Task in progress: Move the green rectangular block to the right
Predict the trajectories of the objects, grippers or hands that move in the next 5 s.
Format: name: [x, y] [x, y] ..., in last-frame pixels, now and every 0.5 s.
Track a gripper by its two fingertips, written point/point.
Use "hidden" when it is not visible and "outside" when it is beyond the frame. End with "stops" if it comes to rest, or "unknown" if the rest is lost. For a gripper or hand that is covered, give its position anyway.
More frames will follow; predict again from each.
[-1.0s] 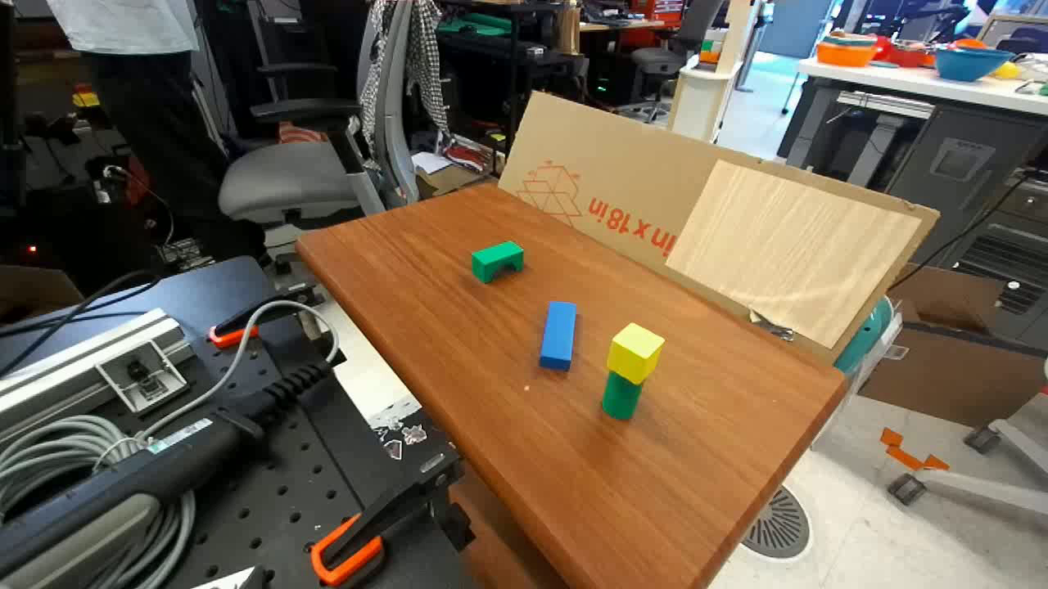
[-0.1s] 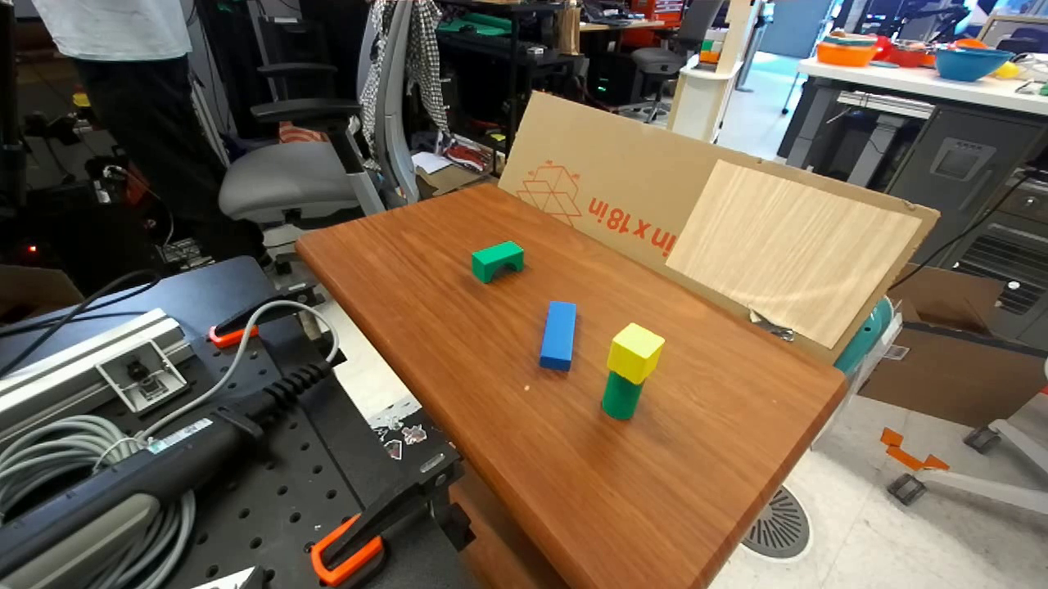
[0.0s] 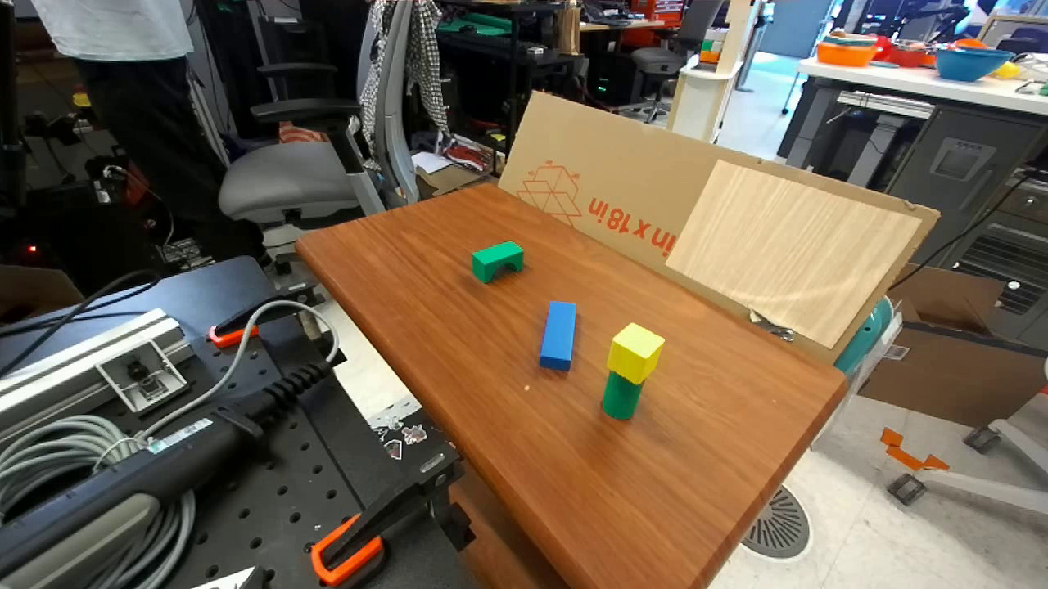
gripper: outside outside outside [449, 196]/[377, 140] [526, 307]/[454, 260] [539, 271]/[473, 238] [506, 231]/[448, 206] [500, 238]/[448, 212] [494, 245]/[450, 219] [498, 259]/[459, 232] [501, 270]/[465, 242]

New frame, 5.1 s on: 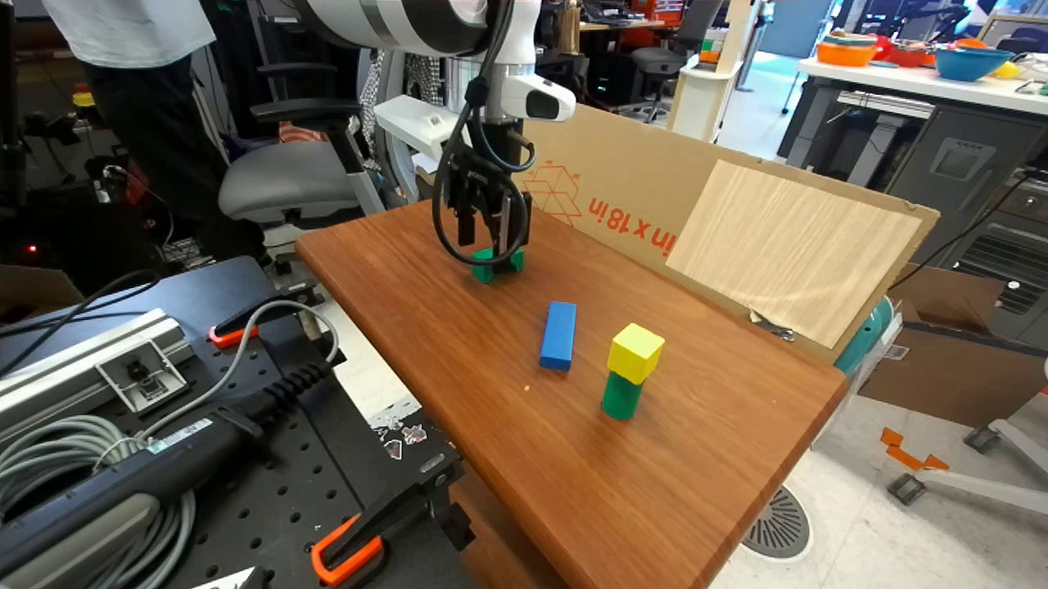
green arch block: [498, 260] [497, 255] [504, 240] [529, 242] [540, 287] [537, 328] [536, 333] [506, 326] [467, 343] [476, 372] [481, 389]
gripper: [500, 272]/[467, 246] [491, 271]/[479, 261] [499, 252]/[484, 243] [533, 251]/[513, 241] [549, 308]/[522, 294] [552, 353]/[517, 341] [553, 356]/[516, 346] [522, 339]/[486, 331] [478, 362]/[443, 353] [495, 390]/[461, 382] [504, 413]/[449, 399]

